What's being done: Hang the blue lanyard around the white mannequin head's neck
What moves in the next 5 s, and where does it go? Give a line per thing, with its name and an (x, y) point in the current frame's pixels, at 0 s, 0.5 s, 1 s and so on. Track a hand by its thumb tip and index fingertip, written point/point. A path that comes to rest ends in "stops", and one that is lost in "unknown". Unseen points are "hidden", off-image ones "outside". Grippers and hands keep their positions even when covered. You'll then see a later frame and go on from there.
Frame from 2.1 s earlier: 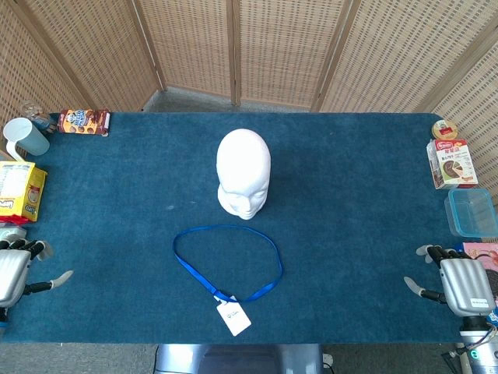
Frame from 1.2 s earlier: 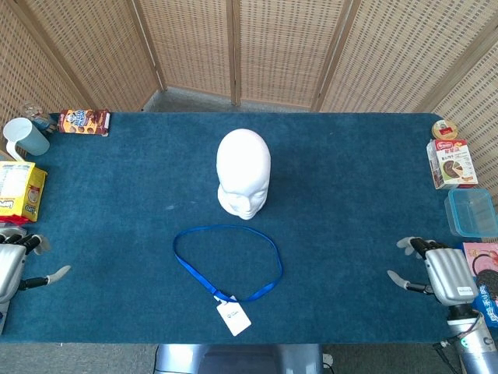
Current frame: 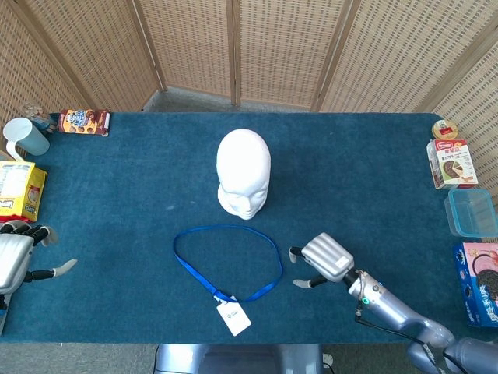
left robot hand: (76, 260)/(55, 242) (80, 263)/(60, 245) (80, 264)/(60, 246) (79, 264)/(59, 247) (79, 265)/(60, 247) (79, 266)/(60, 249) (80, 266)/(60, 249) (81, 266)/(62, 249) (81, 267)/(63, 250) (82, 267)/(63, 251) (86, 269)/(70, 251)
right robot hand: (294, 281)/(293, 261) (287, 273)/(282, 257) (286, 266)/(277, 255) (284, 261)/(274, 252) (278, 260)/(268, 253) (275, 261)/(265, 255) (275, 262)/(266, 256) (275, 262)/(268, 257) stops

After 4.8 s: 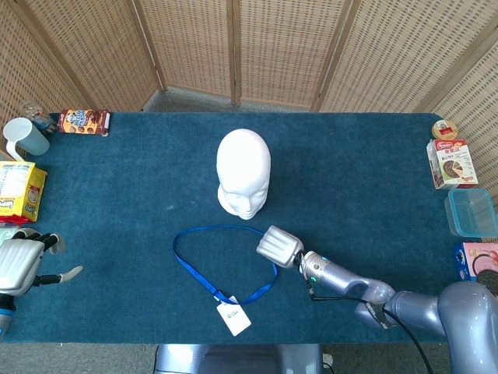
left robot hand: (82, 267)/(64, 251) (96, 271)/(81, 251) (114, 267)/(121, 245) (145, 270)/(154, 250) (158, 268)/(169, 251) (174, 262)/(184, 251) (179, 262)/(188, 252) (183, 261)/(192, 252) (184, 262)/(192, 254) (182, 262)/(189, 256) (184, 260)/(188, 256)

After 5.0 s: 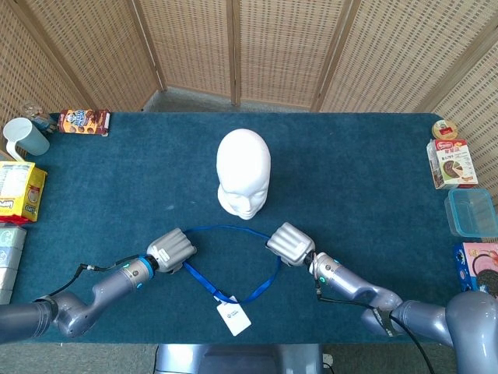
blue lanyard with white badge: (228, 279) (228, 278) (229, 276) (231, 268) (231, 246) (232, 228) (236, 213) (246, 201) (250, 189) (244, 180) (238, 168)
left robot hand: (184, 260)/(188, 256) (183, 259)/(185, 256) (184, 258)/(186, 253) (185, 248)/(188, 242) (185, 234)/(186, 226) (186, 217)/(185, 210) (192, 204)/(189, 199) (208, 201)/(205, 195) (214, 187)/(210, 181) (208, 168)/(203, 161) (198, 152)/(193, 146)
right robot hand: (279, 256)/(275, 252) (279, 256)/(275, 252) (281, 254)/(277, 250) (284, 248)/(281, 243) (288, 232)/(286, 226) (291, 212)/(289, 206) (296, 191)/(294, 186) (300, 172)/(300, 167) (302, 157)/(301, 152) (298, 143)/(297, 137) (294, 132)/(293, 126)

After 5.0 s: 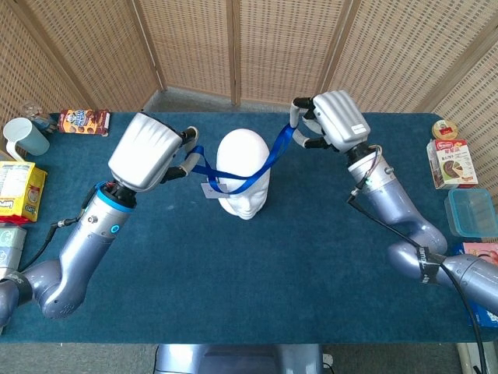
blue lanyard with white badge: (238, 168) (231, 158) (231, 160) (230, 163) (229, 163) (233, 171) (232, 171) (228, 167) (225, 162) (230, 162) (237, 164)
left robot hand: (198, 152)/(193, 146) (187, 140)/(180, 136) (186, 146)/(179, 141) (181, 148)/(174, 143) (181, 152)/(174, 148) (191, 161)/(186, 157) (191, 162)/(185, 157) (183, 157)/(177, 153) (177, 152)/(170, 148) (181, 152)/(174, 148) (188, 159)/(182, 154)
right robot hand: (294, 132)/(293, 126) (292, 127)/(292, 121) (292, 130)/(292, 124) (296, 138)/(296, 132) (292, 143)/(292, 136) (289, 145)/(289, 139) (286, 145)/(286, 139) (284, 141)/(284, 135) (285, 138)/(286, 132) (292, 138)/(292, 132) (303, 140)/(303, 135)

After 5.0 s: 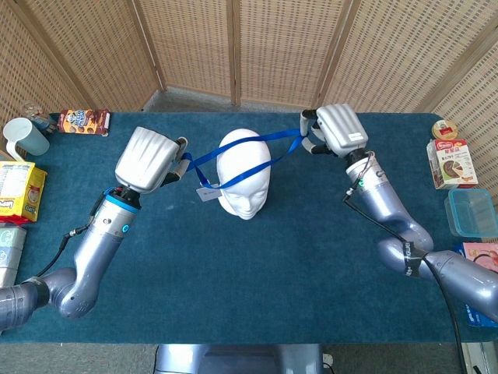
blue lanyard with white badge: (237, 164) (241, 165) (241, 167) (239, 168) (236, 169) (233, 170) (234, 170) (235, 171) (224, 176) (233, 183) (240, 199)
left robot hand: (188, 159)/(182, 154) (188, 161)/(181, 155) (187, 161)/(180, 156) (184, 162)/(177, 157) (181, 163)/(174, 158) (177, 162)/(170, 157) (176, 162)/(169, 157) (178, 164)/(171, 159) (180, 164)/(173, 159) (179, 170)/(170, 160) (182, 175)/(165, 161)
right robot hand: (303, 140)/(303, 135) (309, 145)/(310, 139) (309, 148)/(310, 143) (305, 152)/(306, 146) (300, 154)/(300, 149) (297, 154)/(296, 149) (298, 154)/(297, 149) (300, 154)/(299, 150) (300, 148)/(293, 138) (300, 147)/(294, 135) (300, 146)/(295, 133)

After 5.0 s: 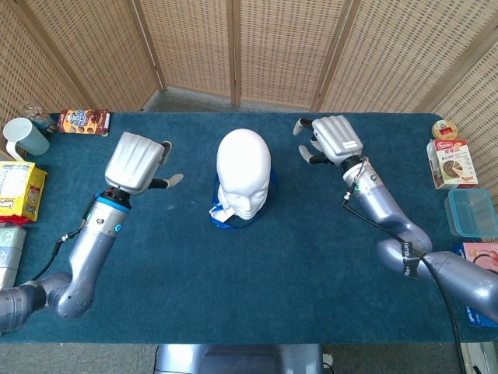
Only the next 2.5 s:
left robot hand: (182, 175)/(165, 161) (172, 178)/(151, 164) (148, 188)/(124, 175) (112, 217)/(89, 207) (87, 255)/(65, 245) (63, 275)/(41, 267)
right robot hand: (300, 146)/(295, 133) (311, 143)/(307, 129) (340, 151)/(338, 139) (371, 184)/(371, 176) (400, 221)/(401, 214) (420, 245)/(423, 240)

